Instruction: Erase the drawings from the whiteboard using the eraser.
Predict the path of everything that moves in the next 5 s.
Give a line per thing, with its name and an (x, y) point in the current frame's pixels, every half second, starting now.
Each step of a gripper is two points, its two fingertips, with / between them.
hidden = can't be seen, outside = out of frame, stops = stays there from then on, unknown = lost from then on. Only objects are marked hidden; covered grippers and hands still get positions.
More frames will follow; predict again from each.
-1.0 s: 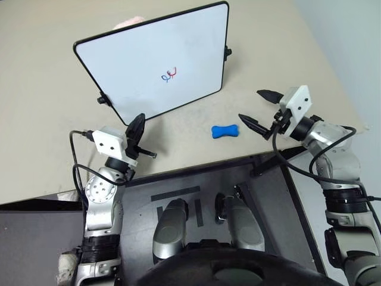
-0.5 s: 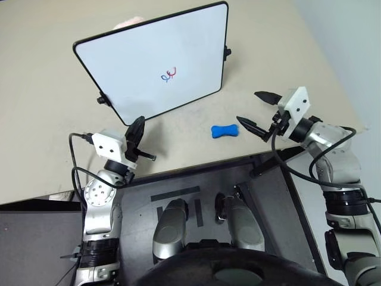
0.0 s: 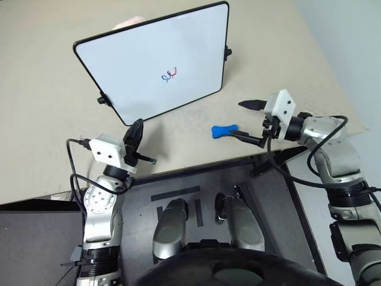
blue bone-shaped eraser: (225, 131) (225, 131) (225, 131) (205, 104) (180, 73) (174, 73) (174, 79) (176, 83) (174, 74) (173, 80) (168, 72)
left gripper: (140, 119)/(142, 120) (143, 120)/(145, 120) (147, 122)/(149, 122) (147, 122)/(149, 122) (147, 120)/(149, 121) (146, 120)/(149, 120) (146, 119)/(149, 120) (146, 120)/(149, 120) (146, 119)/(149, 120) (147, 118)/(149, 119) (147, 116)/(150, 117)
right gripper: (229, 131)/(238, 104) (221, 137)/(229, 114) (217, 138)/(222, 120) (199, 105)/(201, 102) (176, 69)/(176, 76) (170, 67)/(171, 76) (170, 73)/(171, 82) (172, 78)/(172, 86) (170, 69)/(170, 77) (168, 74)/(170, 83) (163, 66)/(165, 76)

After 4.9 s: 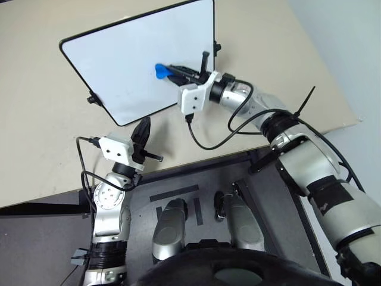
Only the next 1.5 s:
blue bone-shaped eraser: (170, 73) (159, 69) (160, 79) (167, 83)
right gripper: (166, 67)/(167, 76) (155, 62)/(157, 72) (156, 72)/(158, 82) (162, 77)/(164, 86)

